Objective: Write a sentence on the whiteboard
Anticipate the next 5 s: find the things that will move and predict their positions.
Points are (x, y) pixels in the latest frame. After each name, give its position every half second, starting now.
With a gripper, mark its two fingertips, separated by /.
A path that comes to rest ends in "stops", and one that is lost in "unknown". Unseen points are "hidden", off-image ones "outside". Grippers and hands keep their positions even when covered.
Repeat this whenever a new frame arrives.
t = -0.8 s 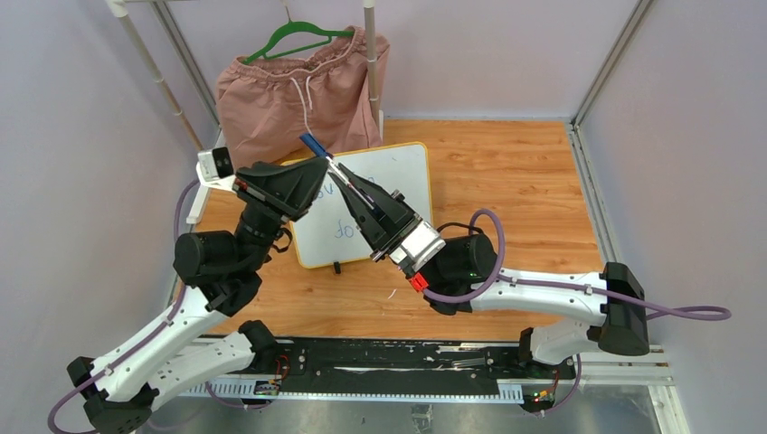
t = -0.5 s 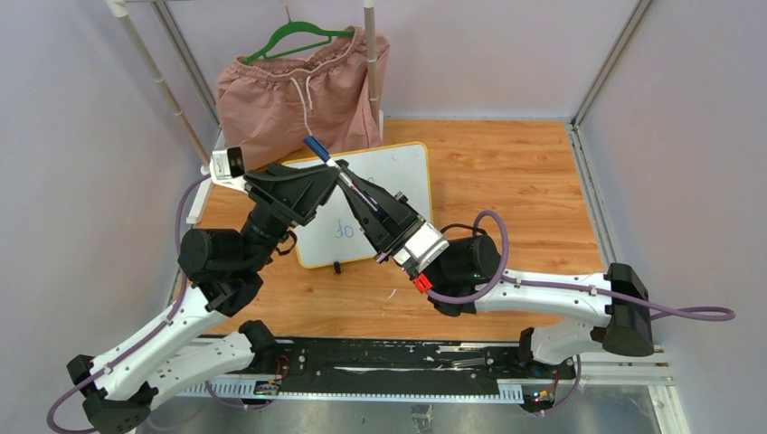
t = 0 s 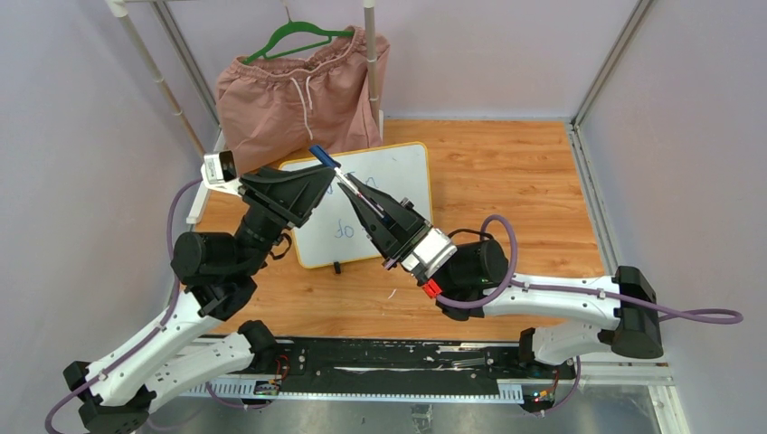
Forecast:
white marker with blue cap: (350, 185) (351, 187) (356, 202) (361, 216) (365, 231) (365, 234) (364, 233) (334, 240) (281, 257) (263, 265) (271, 268)
robot's left gripper: (340, 162)/(334, 166) (346, 161)/(345, 162) (345, 162)/(345, 162) (358, 191)/(358, 192) (371, 215)/(372, 216) (369, 218)/(371, 224) (369, 227)/(370, 229) (334, 208)/(336, 209) (261, 241)/(265, 240) (267, 258)/(271, 257) (265, 266)/(268, 265)
robot's right gripper: (341, 182)/(345, 178) (342, 184)/(345, 180) (365, 216)/(393, 177) (380, 240)/(389, 213) (364, 253)/(367, 242) (363, 248)/(364, 246) (361, 246)/(362, 244) (382, 263)/(392, 242) (411, 269)/(425, 251) (420, 271)/(432, 253) (425, 269)/(438, 251)

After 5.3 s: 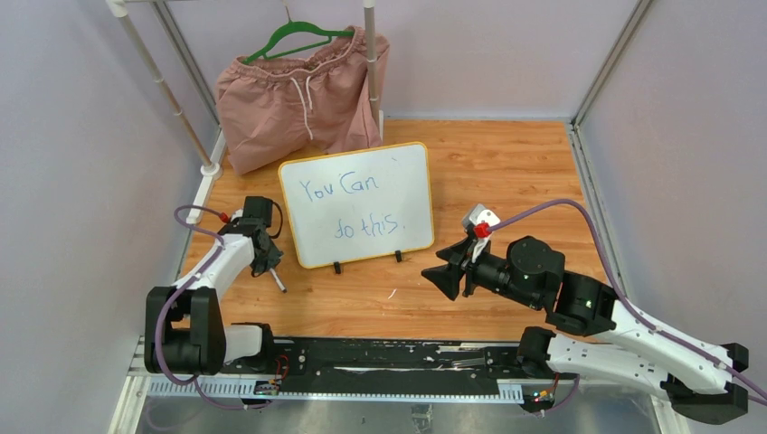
robot's left gripper: (268, 268)/(270, 266) (271, 269)/(274, 267) (270, 270)/(276, 266) (270, 270)/(277, 265) (269, 269)/(280, 261) (265, 274)/(278, 264) (250, 268)/(268, 252) (239, 248)/(275, 231) (253, 199)/(297, 200) (286, 157)/(329, 159) (283, 148)/(329, 151)
robot's right gripper: (423, 269)/(436, 253) (423, 270)/(436, 254) (425, 270)/(439, 254) (427, 269)/(441, 254) (428, 269)/(442, 253) (429, 268)/(443, 253) (431, 269)/(445, 253) (438, 253)/(455, 241) (435, 213)/(470, 205) (461, 155)/(497, 159) (461, 130)/(508, 125)

